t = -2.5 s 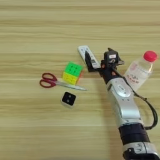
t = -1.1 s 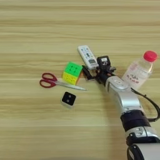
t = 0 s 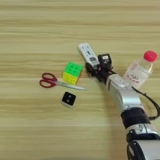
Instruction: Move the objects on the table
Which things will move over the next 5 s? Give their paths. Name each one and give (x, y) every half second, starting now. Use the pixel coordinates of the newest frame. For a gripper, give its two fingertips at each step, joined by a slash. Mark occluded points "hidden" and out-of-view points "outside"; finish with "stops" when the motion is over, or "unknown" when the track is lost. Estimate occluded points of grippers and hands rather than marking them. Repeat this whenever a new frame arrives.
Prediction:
white remote control: (89, 55) (79, 78) (68, 100) (73, 119) (82, 128) stops
clear bottle with red cap: (138, 72) (138, 72) (138, 72) (138, 72) (138, 72) (138, 72) (138, 72) (138, 72) (138, 72) (137, 71) (129, 63)
black robot gripper: (86, 63)/(98, 58) (81, 87)/(88, 75) (77, 111)/(79, 92) (85, 129)/(83, 107) (94, 128)/(90, 104) (92, 103)/(92, 71) (118, 65)/(127, 32) (138, 63)/(149, 38) (135, 73)/(147, 52) (130, 75)/(140, 58) (121, 68)/(130, 56)

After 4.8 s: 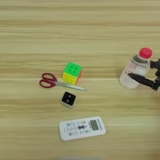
clear bottle with red cap: (136, 69) (119, 55) (107, 50) (101, 52) (99, 52) stops
black robot gripper: (128, 74)/(136, 61) (111, 58)/(120, 48) (99, 53)/(109, 44) (93, 54)/(103, 45) (91, 54)/(102, 45) (90, 55)/(103, 44) (89, 53)/(107, 40) (90, 39)/(109, 26) (89, 27)/(111, 8) (83, 62)/(94, 35) (86, 106)/(85, 75)

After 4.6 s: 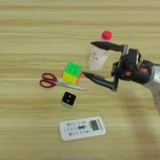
white remote control: (82, 128) (82, 128) (82, 128) (82, 127) (81, 124) (81, 121) (93, 101) (109, 85) (114, 90) stops
black robot gripper: (82, 72)/(90, 43) (87, 115)/(84, 82) (89, 130)/(83, 97) (89, 135)/(82, 104) (88, 133)/(83, 106) (87, 131)/(83, 109) (97, 111)/(97, 93) (111, 95)/(115, 79) (115, 97)/(119, 80) (104, 95)/(108, 73) (86, 98)/(88, 72)

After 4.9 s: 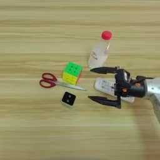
small black and silver camera: (68, 100) (68, 100) (68, 100) (68, 100) (70, 101) (72, 103) (77, 106) (86, 110) (95, 114) (96, 114) (96, 114)
black robot gripper: (88, 97)/(90, 70) (80, 103)/(82, 77) (73, 110)/(74, 84) (65, 116)/(66, 90) (66, 114)/(67, 93) (66, 112)/(67, 96) (71, 112)/(72, 95) (78, 113)/(78, 93) (86, 114)/(84, 91) (76, 96)/(80, 74) (65, 79)/(76, 58)

